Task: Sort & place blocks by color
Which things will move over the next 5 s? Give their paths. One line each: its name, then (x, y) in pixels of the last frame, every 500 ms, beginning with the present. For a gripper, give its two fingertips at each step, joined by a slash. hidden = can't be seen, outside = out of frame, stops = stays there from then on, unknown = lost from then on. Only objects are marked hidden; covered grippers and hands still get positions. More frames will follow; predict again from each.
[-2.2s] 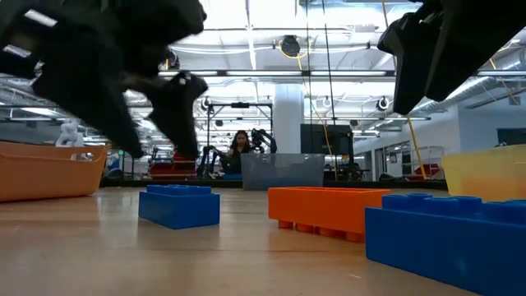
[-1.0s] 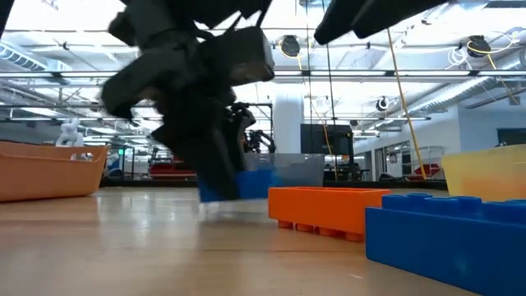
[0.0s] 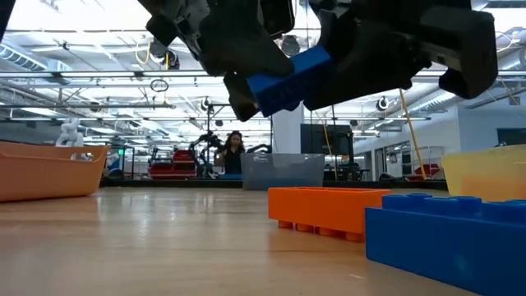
blue toy brick: (291, 81) (304, 96) (304, 101) (291, 101) (292, 118) (294, 141) (284, 183) stops
robot's left gripper: (290, 98)/(284, 73) (281, 111)/(276, 77) (260, 68)/(265, 55) (257, 64)/(260, 52) (255, 63)/(256, 52) (256, 59)/(257, 48) (256, 61)/(256, 49) (254, 67)/(254, 55) (256, 50)/(255, 35) (257, 43)/(255, 26) (257, 42)/(255, 25)
robot's right gripper: (304, 103)/(293, 93) (319, 120)/(313, 114) (316, 115)/(316, 110) (295, 100)/(298, 99) (301, 127)/(304, 127) (297, 144)/(303, 143) (292, 142)/(305, 138) (283, 104)/(293, 106) (295, 93)/(305, 100) (308, 69)/(319, 81) (302, 54)/(309, 69)

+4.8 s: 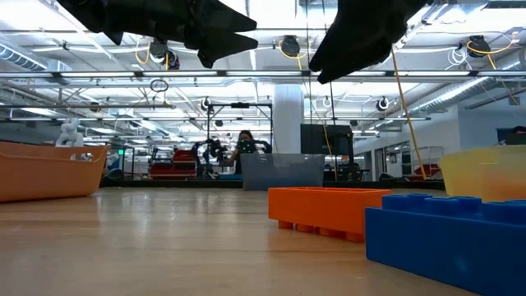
orange toy brick: (329, 212) (329, 212) (329, 212) (334, 208) (341, 203) (365, 196) (370, 195) (368, 194) (360, 194) (375, 176) (402, 128)
robot's left gripper: (257, 42)/(255, 25) (256, 46)/(254, 30) (250, 57)/(247, 43) (244, 63)/(240, 44) (235, 72)/(230, 53) (232, 75)/(226, 58) stops
robot's right gripper: (312, 68)/(321, 81) (307, 58)/(313, 77) (375, 120)/(366, 140) (332, 185)/(318, 182) (355, 205)/(342, 192) (367, 150)/(363, 140) (385, 144)/(358, 131) (397, 192)/(367, 175) (385, 206)/(361, 189) (385, 199)/(377, 193) (382, 176)/(380, 175)

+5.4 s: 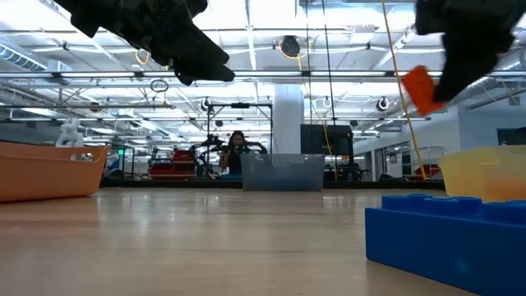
orange toy brick: (424, 90) (496, 107) (507, 177) (505, 183) (503, 188) (503, 188) (503, 188) hidden hidden hidden hidden
blue toy brick: (454, 243) (454, 243) (454, 243) (454, 243) (454, 243) (454, 243) (454, 243) (461, 241) (468, 240) (475, 238) (475, 235)
robot's left gripper: (233, 75)/(226, 59) (232, 76)/(226, 60) (232, 76)/(226, 60) (232, 76)/(226, 60) (233, 73)/(227, 57) (233, 70)/(225, 53) (233, 66)/(224, 47) (221, 60)/(205, 38) (219, 63)/(203, 42) (214, 64)/(197, 42) (214, 64)/(197, 42)
robot's right gripper: (432, 100)/(432, 102) (519, 109)/(520, 109) outside (517, 110)/(515, 120) (439, 78)/(435, 112) (404, 20)/(394, 78) (411, 40)/(402, 85) outside/(378, 73) (484, 168)/(457, 190) (512, 208)/(488, 204) (515, 209)/(492, 202)

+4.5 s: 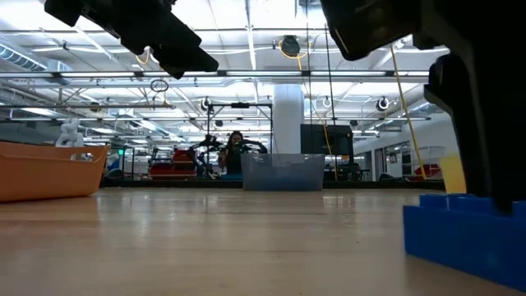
blue toy brick: (475, 238) (475, 235) (474, 233) (474, 233) (473, 232) (473, 232) (453, 226) (420, 216) (387, 206) stops
robot's left gripper: (214, 64)/(197, 42) (214, 64)/(197, 42) (214, 64)/(197, 42) (215, 64)/(197, 42) (215, 64)/(197, 42) (215, 64)/(197, 42) (214, 64)/(197, 42) (214, 65)/(196, 43) (213, 67)/(195, 46) (212, 68)/(193, 46) (207, 60)/(185, 37)
robot's right gripper: (512, 208)/(488, 204) (515, 209)/(492, 202) (501, 208)/(482, 199) (501, 208)/(482, 199) (501, 207)/(482, 199) (500, 208)/(482, 199) (487, 207)/(473, 196) (411, 195)/(413, 179) (376, 162)/(382, 150) (347, 84)/(375, 97) (373, 185)/(404, 190)

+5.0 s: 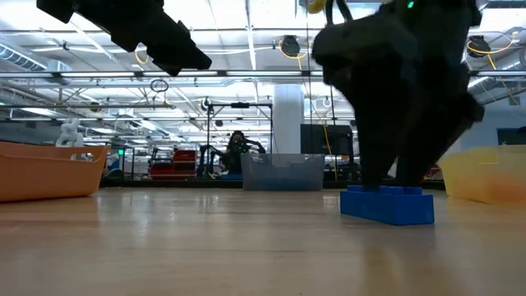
blue toy brick: (387, 206) (387, 206) (383, 206) (340, 187) (288, 139) (288, 141) (294, 142) (297, 173) (298, 181) stops
robot's left gripper: (207, 60)/(185, 37) (209, 57)/(187, 34) (211, 53)/(190, 30) (213, 49)/(192, 24) (226, 45)/(211, 25) (238, 78)/(238, 63) (231, 95)/(231, 83) (217, 113)/(216, 103) (173, 90)/(160, 70) (127, 77)/(112, 44) (79, 30)/outside
robot's right gripper: (373, 185)/(404, 190) (407, 244)/(427, 238) (386, 259)/(400, 254) (339, 193)/(346, 192) (275, 138)/(282, 137) (277, 141)/(283, 140) (287, 141)/(293, 140) (281, 141)/(300, 140) (257, 102)/(274, 110) (242, 67)/(255, 89) (260, 84)/(271, 110)

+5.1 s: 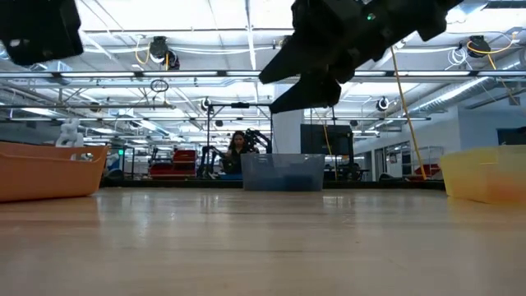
green toy brick: hidden hidden hidden hidden hidden hidden hidden hidden hidden (14, 122) (8, 138)
robot's left gripper: (66, 39)/outside outside outside outside outside outside outside (84, 100)/(78, 99) (68, 101)/(69, 103) (31, 125)/(40, 137) (103, 128)/(112, 125)
robot's right gripper: (262, 81)/(272, 110) (275, 36)/(276, 86) (288, 30)/(283, 83) (296, 26)/(285, 83) (296, 25)/(285, 84) (297, 28)/(286, 86) (298, 31)/(287, 87) (302, 38)/(290, 92) (303, 40)/(291, 93) (303, 40)/(291, 93) (297, 83)/(306, 108)

